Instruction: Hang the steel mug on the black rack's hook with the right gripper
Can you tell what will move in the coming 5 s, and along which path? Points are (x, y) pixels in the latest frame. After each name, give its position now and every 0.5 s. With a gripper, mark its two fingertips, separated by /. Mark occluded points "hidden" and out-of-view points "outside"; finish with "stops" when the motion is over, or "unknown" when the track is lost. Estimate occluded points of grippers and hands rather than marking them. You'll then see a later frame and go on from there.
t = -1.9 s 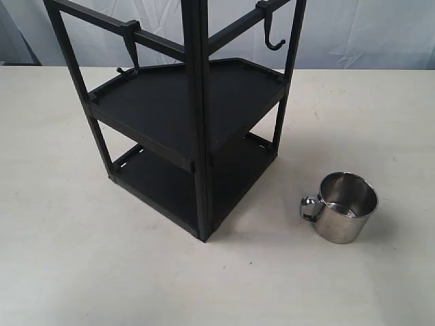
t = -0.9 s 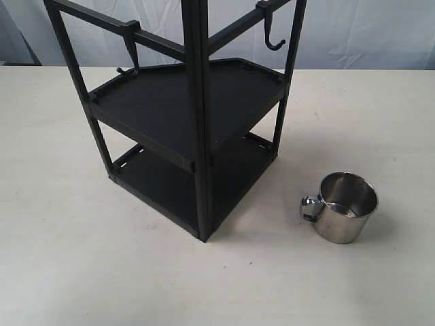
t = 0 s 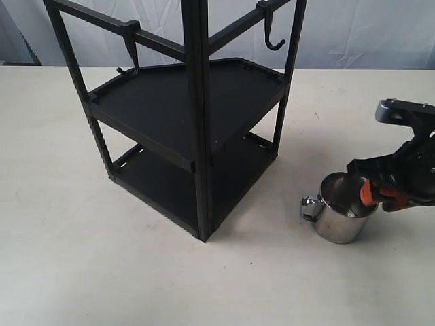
steel mug: (343, 207) (348, 144) (352, 80) (371, 56) (394, 50) (355, 42) (314, 48) (299, 52) (294, 53) (293, 53) (283, 60)
black rack with hooks: (189, 112) (189, 112) (189, 112) (189, 112) (189, 112) (189, 112) (185, 110) (179, 109) (176, 108) (175, 108) (171, 108)
robot's right gripper: (360, 203)/(387, 205) (353, 230)/(356, 231) (320, 115)/(322, 116) (407, 31)/(412, 31) (423, 36)/(427, 37) (383, 57)/(385, 59) (329, 59)/(332, 61) (308, 69)/(311, 71) (297, 73)/(300, 74) (296, 73)/(299, 74) (276, 84)/(291, 87)

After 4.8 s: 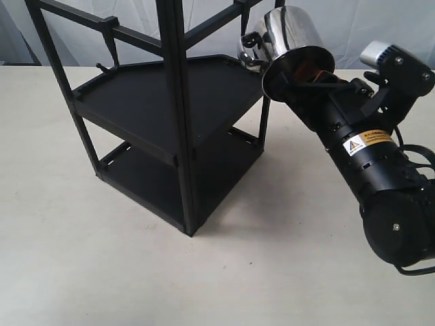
steel mug: (290, 54) (274, 70) (258, 86) (256, 87) stops
robot's right gripper: (292, 73)/(295, 74) (261, 94)/(291, 100) (259, 99)/(290, 105) (254, 101)/(285, 104) (250, 112)/(281, 114) (252, 110)/(284, 113) (254, 111)/(286, 113) (258, 116)/(290, 118) (278, 161)/(278, 161) (286, 149)/(286, 149) (357, 150)/(357, 150)

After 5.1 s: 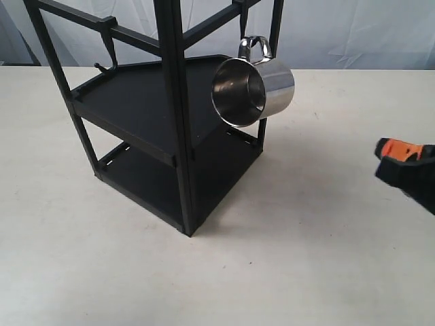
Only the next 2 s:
robot's right gripper: (380, 147)/(381, 147) outside outside stops

